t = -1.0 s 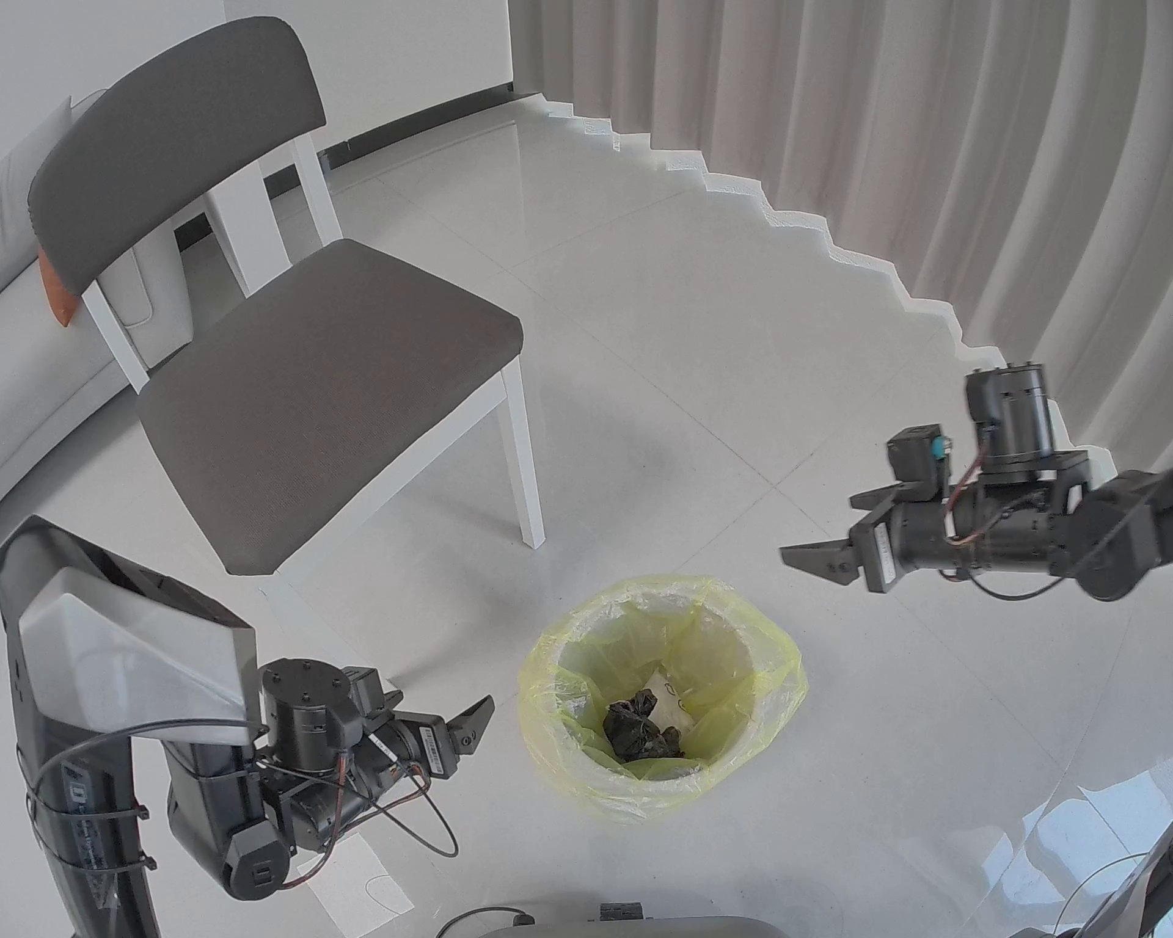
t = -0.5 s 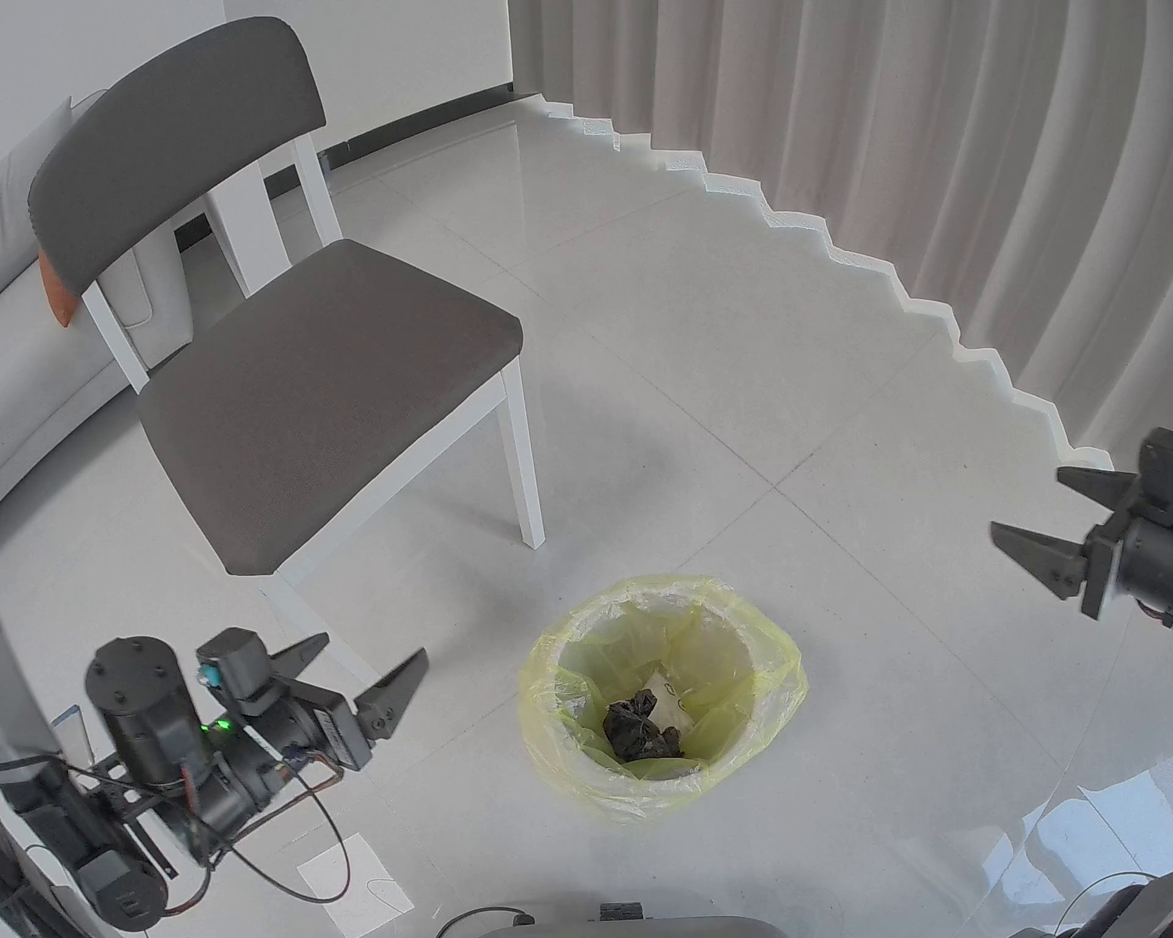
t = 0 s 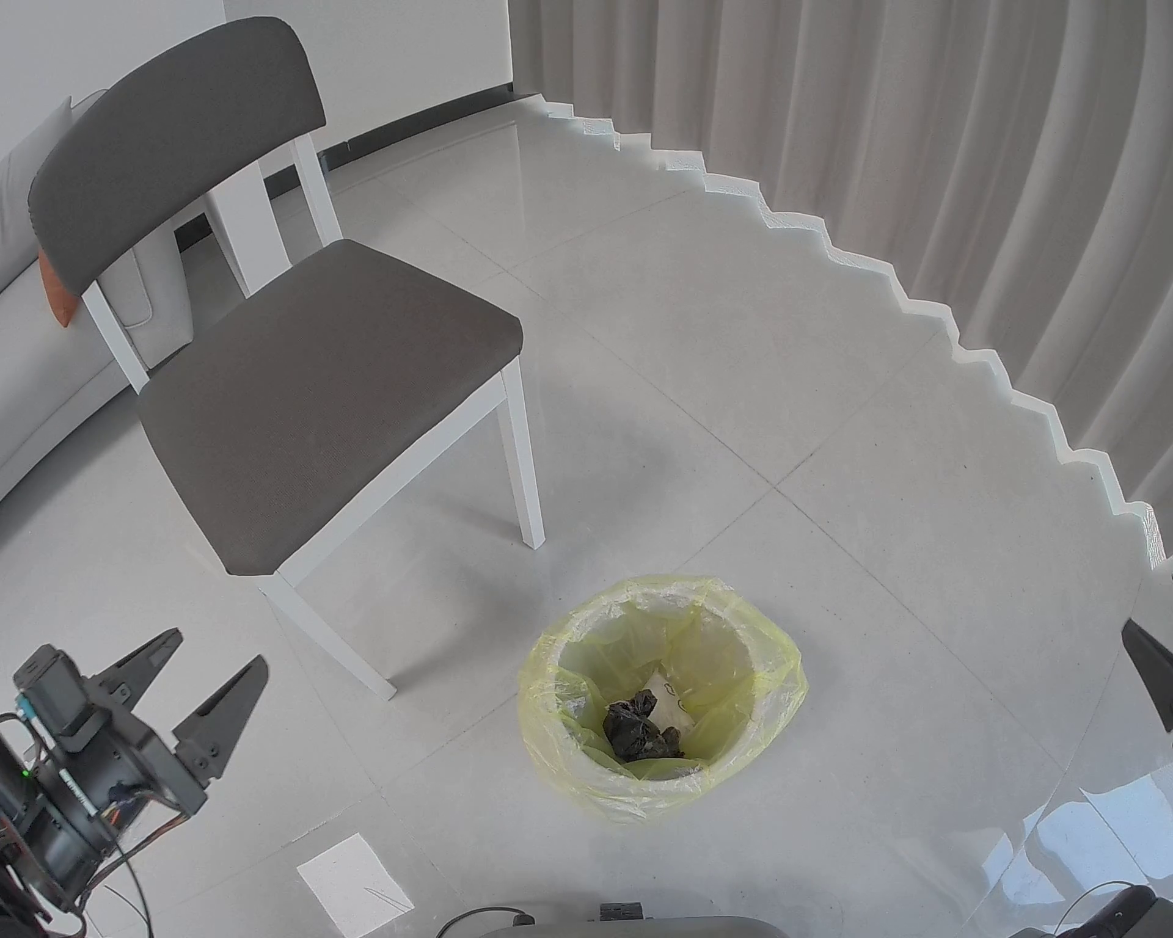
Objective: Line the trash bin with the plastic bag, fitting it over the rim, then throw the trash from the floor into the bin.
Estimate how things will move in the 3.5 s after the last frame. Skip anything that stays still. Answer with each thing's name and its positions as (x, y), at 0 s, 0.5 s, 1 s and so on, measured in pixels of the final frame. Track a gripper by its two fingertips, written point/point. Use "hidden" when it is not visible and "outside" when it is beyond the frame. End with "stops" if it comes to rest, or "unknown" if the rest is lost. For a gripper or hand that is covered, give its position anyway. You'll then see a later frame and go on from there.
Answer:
robot's left gripper: (184, 639)/(268, 672) (72, 730)/(135, 773) (49, 779)/(116, 805) (42, 790)/(114, 810) (24, 791)/(89, 795) (24, 791)/(89, 794) (74, 794)/(157, 842) (63, 789)/(147, 833)
robot's right gripper: (1131, 619)/outside (1163, 739)/outside (1142, 752)/outside (1161, 735)/outside (1151, 742)/outside (1114, 778)/outside (1109, 782)/(1170, 743) (1103, 789)/(1166, 743)

